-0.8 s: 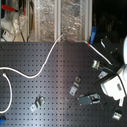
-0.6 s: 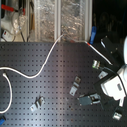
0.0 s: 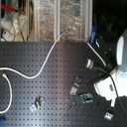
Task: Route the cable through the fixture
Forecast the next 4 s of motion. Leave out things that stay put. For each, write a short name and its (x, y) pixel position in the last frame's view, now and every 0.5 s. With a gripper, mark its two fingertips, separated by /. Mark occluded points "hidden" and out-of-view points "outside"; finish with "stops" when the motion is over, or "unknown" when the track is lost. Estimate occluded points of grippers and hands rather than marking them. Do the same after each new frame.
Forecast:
robot's right gripper: (106, 75)/(107, 74) (96, 80)/(97, 79) (92, 80)/(93, 80) (98, 80)/(99, 79) (102, 77)/(103, 76) (104, 75)/(105, 74) (106, 73)/(107, 72) (103, 70)/(103, 68) (101, 67)/(101, 66)

